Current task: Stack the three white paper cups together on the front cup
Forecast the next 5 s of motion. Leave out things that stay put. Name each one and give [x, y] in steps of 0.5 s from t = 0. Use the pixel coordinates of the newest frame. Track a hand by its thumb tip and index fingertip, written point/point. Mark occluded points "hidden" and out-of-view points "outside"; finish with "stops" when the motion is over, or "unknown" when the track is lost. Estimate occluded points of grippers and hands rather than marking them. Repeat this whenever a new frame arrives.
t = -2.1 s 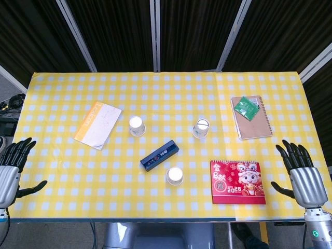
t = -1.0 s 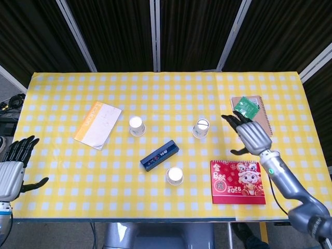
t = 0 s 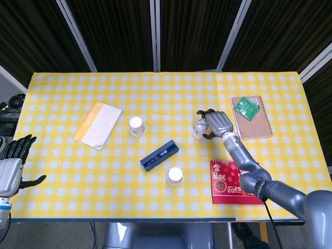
white paper cup with black line: [200, 129] [199, 127] [191, 130] [178, 160] [175, 171] [174, 174] stops
left robot hand: [46, 176]/[36, 137] [46, 176]/[37, 137] [48, 178]/[39, 139] [49, 180]/[40, 141] [48, 181]/[40, 141] [48, 181]/[40, 141] [48, 181]/[40, 141] [48, 181]/[40, 141] [55, 177]/[50, 137] [87, 148]/[92, 109] [122, 137]/[133, 106]
right robot hand: [203, 135]/[197, 113] [201, 130]/[198, 116] [196, 135]/[190, 120] [185, 166]/[176, 150] [182, 175]/[170, 161] [180, 179]/[168, 165] [180, 179]/[165, 163] [189, 183]/[167, 158] [227, 172]/[212, 140] [259, 175]/[259, 139] [260, 174]/[261, 138]

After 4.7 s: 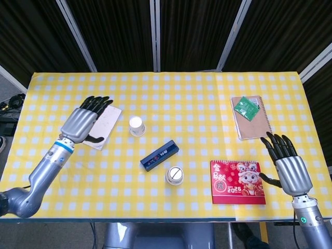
plain white paper cup: [137, 126] [137, 126] [137, 126] [136, 126] [141, 127] [160, 152] [173, 170] [176, 174] stops
left robot hand: [103, 139]/[113, 101] [135, 135]/[147, 109] [137, 134]/[147, 112] [136, 132]/[140, 118] [140, 133]/[145, 119] [157, 159]/[166, 145] [168, 176]/[180, 165] [171, 180]/[183, 170] [170, 181]/[187, 168] [167, 177]/[191, 158] [138, 163]/[155, 132]
right robot hand: [259, 174]/[260, 138] [261, 174]/[261, 137] [264, 173]/[265, 136] [263, 173]/[265, 136] [263, 174]/[265, 137] [263, 174]/[265, 137] [263, 173]/[266, 136] [264, 173]/[267, 136] stops

